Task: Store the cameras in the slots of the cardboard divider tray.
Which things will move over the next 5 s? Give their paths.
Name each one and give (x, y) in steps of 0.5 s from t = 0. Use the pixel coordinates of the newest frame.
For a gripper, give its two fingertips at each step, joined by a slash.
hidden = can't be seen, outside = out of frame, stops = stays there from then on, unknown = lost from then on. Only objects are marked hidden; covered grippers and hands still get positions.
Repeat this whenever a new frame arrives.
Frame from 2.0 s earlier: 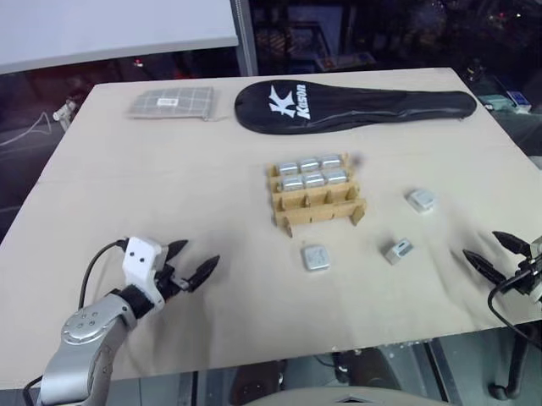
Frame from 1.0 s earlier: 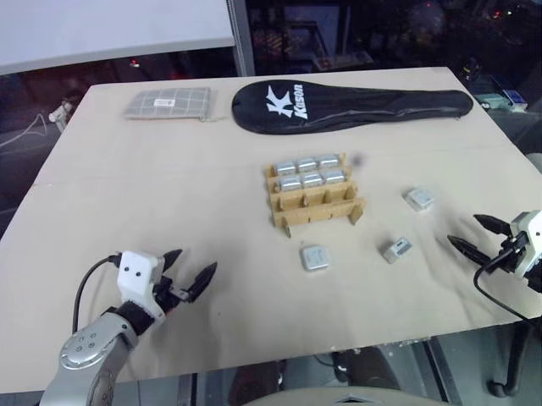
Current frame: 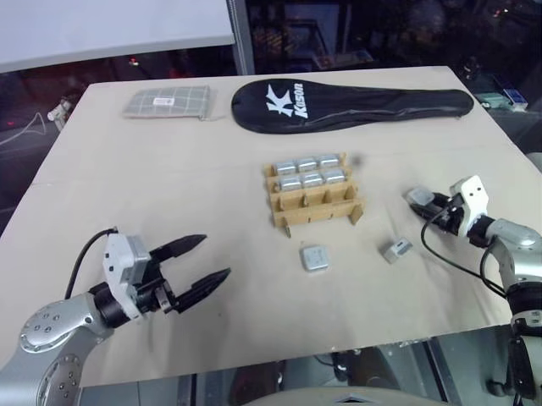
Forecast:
small silver camera: (420, 198) (374, 175) (307, 205) (301, 210) (294, 199) (296, 192) (297, 196) (296, 198) (298, 198) (300, 202) (299, 204)
left gripper: (207, 236)/(230, 269) (251, 211)/(270, 244) (295, 184)/(313, 212) (302, 197)/(310, 209) (297, 189)/(302, 200) (298, 181)/(305, 193) (298, 187)/(304, 199) (297, 189)/(303, 200) (300, 189)/(306, 200) (305, 190)/(314, 215) (300, 185)/(309, 215)
right gripper: (423, 193)/(410, 205) (378, 165)/(366, 189) (305, 187)/(310, 218) (298, 191)/(304, 221) (363, 176)/(353, 218) (435, 225)/(425, 263) (464, 240)/(454, 279) (471, 237)/(462, 277) (472, 235)/(462, 275) stops

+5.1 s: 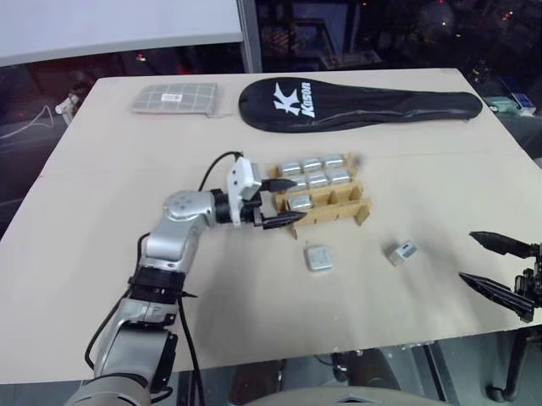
small silver camera: (403, 253) (402, 252) (400, 251) (399, 250) (392, 242) (358, 203) (324, 184) (320, 195) stops
left gripper: (298, 184)/(307, 214) (275, 194)/(281, 232) (250, 215)/(252, 259) (224, 236)/(223, 287) (222, 234)/(221, 286) (217, 223)/(216, 272) (216, 218)/(218, 266) (213, 222)/(217, 269) (217, 220)/(220, 267) (222, 218)/(224, 263) (232, 214)/(236, 256)
right gripper: (469, 233)/(458, 273) (444, 232)/(442, 272) (416, 230)/(424, 269) (389, 228)/(406, 266) (387, 233)/(394, 249) (352, 193)/(354, 211) (320, 174)/(315, 194) (317, 184)/(314, 204) (315, 215)/(317, 246) (314, 241)/(319, 279) (312, 243)/(316, 272)

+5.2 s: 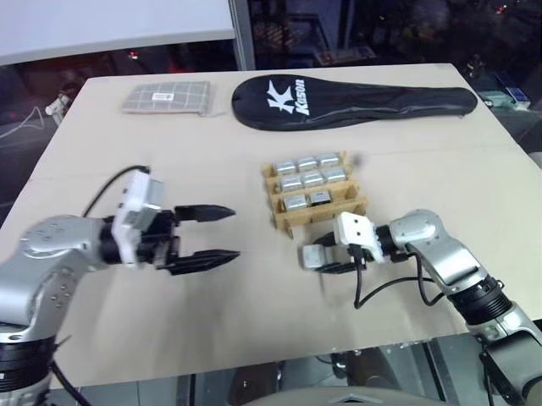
small silver camera: (314, 257) (301, 239) (288, 229) (280, 222) (318, 197) (345, 182) (352, 186) (353, 188) (352, 191) (346, 192) (342, 191)
left gripper: (236, 212)/(240, 253) (260, 216)/(266, 244) (273, 212)/(279, 230) (282, 210)/(287, 222) (318, 187)/(325, 198) (344, 173)/(351, 184) (351, 176)/(358, 188) (351, 178)/(359, 190) (352, 179)/(362, 197) (350, 172)/(367, 202) (324, 150)/(338, 185)
right gripper: (312, 244)/(314, 270) (298, 225)/(302, 253) (284, 213)/(291, 243) (276, 206)/(284, 238) (369, 213)/(359, 246) (449, 224)/(427, 261) (488, 235)/(464, 275) (483, 226)/(459, 267) (481, 224)/(458, 265) (483, 223)/(460, 263) (468, 222)/(448, 262)

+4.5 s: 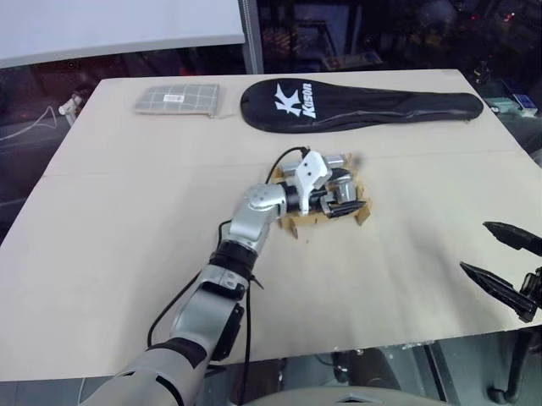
small silver camera: hidden (296, 203) (296, 203) (294, 203) (290, 202) (285, 202) (288, 202) stops
small silver camera: hidden (321, 199) (321, 199) (319, 199) (315, 197) (309, 195) (312, 196) stops
small silver camera: (346, 192) (342, 191) (342, 191) (340, 191) (336, 190) (335, 188) (372, 193) (409, 199) (417, 206) (420, 210) (422, 209)
left gripper: (350, 172)/(367, 202) (324, 150)/(338, 185) (259, 185)/(267, 225) (230, 193)/(245, 236) (223, 195)/(243, 239) (224, 196)/(244, 240) (232, 195)/(250, 238) (241, 193)/(256, 236) (246, 193)/(259, 238) stops
right gripper: (483, 223)/(460, 263) (468, 222)/(448, 262) (409, 183)/(401, 223) (348, 173)/(361, 210) (324, 174)/(347, 205) (326, 177)/(340, 196) (365, 183)/(376, 203) (405, 189)/(411, 210) (414, 196)/(416, 214) (418, 198)/(417, 216) (420, 200)/(419, 217)

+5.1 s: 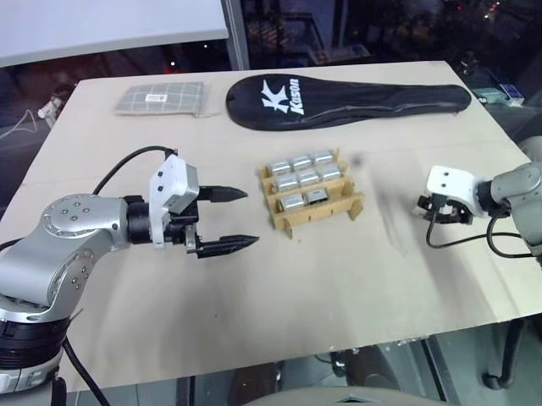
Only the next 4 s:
small silver camera: (422, 209) (427, 202) (428, 196) (430, 195) (427, 187) (393, 176) (368, 183) (342, 189) (345, 192)
left gripper: (248, 195)/(260, 238) (248, 195)/(260, 238) (249, 193)/(260, 236) (249, 192)/(259, 236) (248, 193)/(258, 237) (243, 193)/(255, 238) (237, 193)/(251, 239) (231, 193)/(246, 239) (230, 203)/(252, 244)
right gripper: (420, 200)/(419, 217) (429, 188)/(419, 219) (431, 183)/(416, 219) (432, 179)/(418, 210) (428, 178)/(420, 194) (393, 167)/(392, 184) (367, 172)/(370, 192) (341, 176)/(348, 200) (382, 181)/(384, 216)

